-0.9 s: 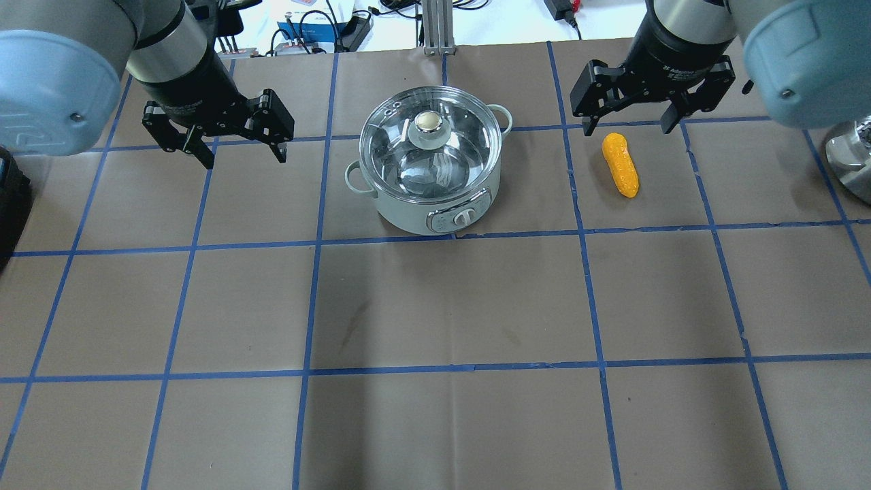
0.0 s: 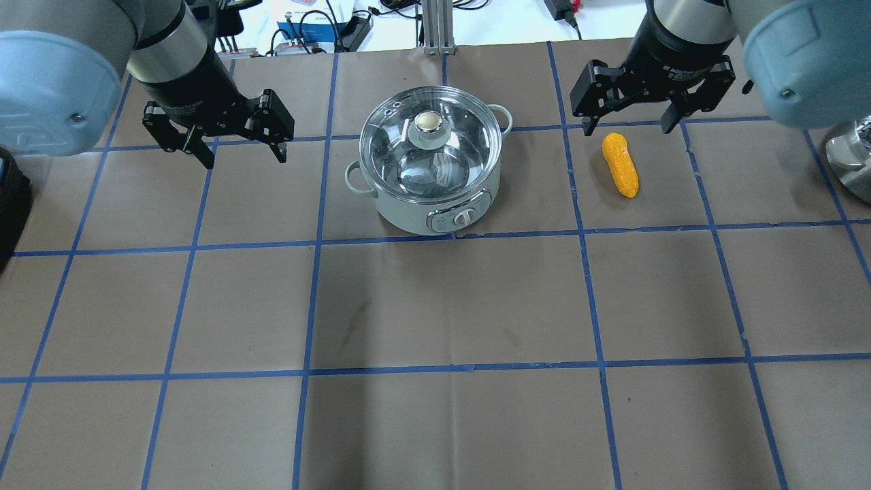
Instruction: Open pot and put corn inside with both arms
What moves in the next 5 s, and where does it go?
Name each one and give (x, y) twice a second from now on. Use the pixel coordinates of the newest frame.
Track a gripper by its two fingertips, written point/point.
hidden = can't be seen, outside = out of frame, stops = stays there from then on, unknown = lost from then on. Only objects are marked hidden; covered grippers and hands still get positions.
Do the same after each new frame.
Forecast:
glass pot lid: (430, 142) (430, 142) (430, 142) (430, 142) (430, 142) (430, 142) (431, 142) (428, 137) (396, 112) (280, 101) (253, 131)
yellow corn cob: (621, 165) (621, 165) (621, 165) (621, 165) (621, 165) (621, 165) (621, 165) (621, 165) (621, 164) (623, 152) (602, 112)
robot's left gripper: (216, 164)/(282, 158) (242, 138)/(307, 132) (329, 112)/(389, 104) (380, 118)/(433, 108) (397, 126)/(449, 116) (402, 128)/(454, 118) (410, 134)/(457, 125) (419, 128)/(447, 123) (378, 98)/(409, 92) (262, 84)/(292, 81) (236, 120)/(262, 117)
robot's right gripper: (589, 129)/(661, 127) (589, 129)/(661, 127) (589, 129)/(660, 127) (589, 128)/(660, 127) (589, 127)/(661, 126) (619, 104)/(692, 104) (651, 99)/(713, 96) (621, 130)/(669, 124) (604, 175)/(644, 168) (614, 167)/(633, 164) (589, 125)/(609, 123)

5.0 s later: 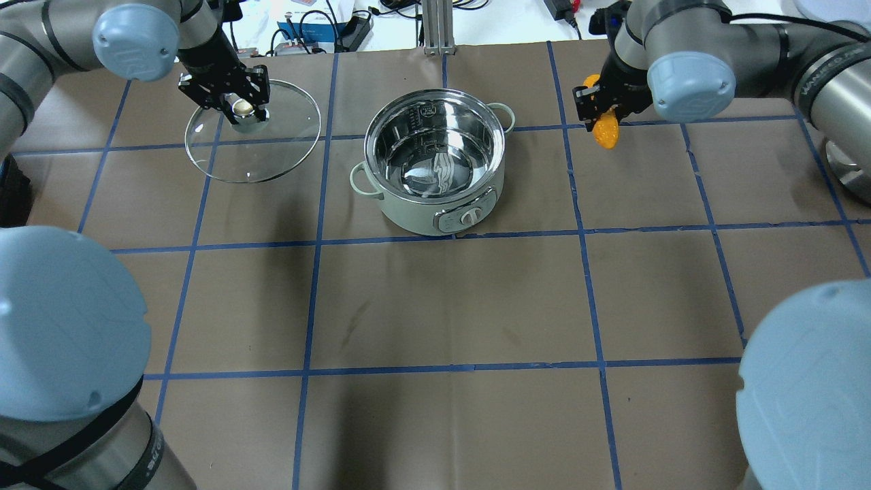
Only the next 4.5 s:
glass pot lid: (253, 131) (255, 151) (257, 171) (257, 178) stops
yellow corn cob: (602, 112) (534, 132) (466, 153) (439, 162) stops
robot's left gripper: (236, 120)/(262, 117) (250, 156)/(273, 153) (238, 171)/(263, 167) (215, 157)/(262, 150) (176, 141)/(235, 133) (203, 148)/(264, 139) (230, 154)/(292, 146) (228, 166)/(292, 158) (223, 177)/(287, 169) (215, 169)/(279, 161)
robot's right gripper: (589, 125)/(609, 123) (490, 108)/(513, 107) (438, 143)/(458, 140) (431, 165)/(450, 162) (425, 170)/(456, 165) (433, 128)/(487, 121) (541, 111)/(610, 108) (586, 156)/(658, 154) (585, 148)/(662, 144) (583, 148)/(660, 144)

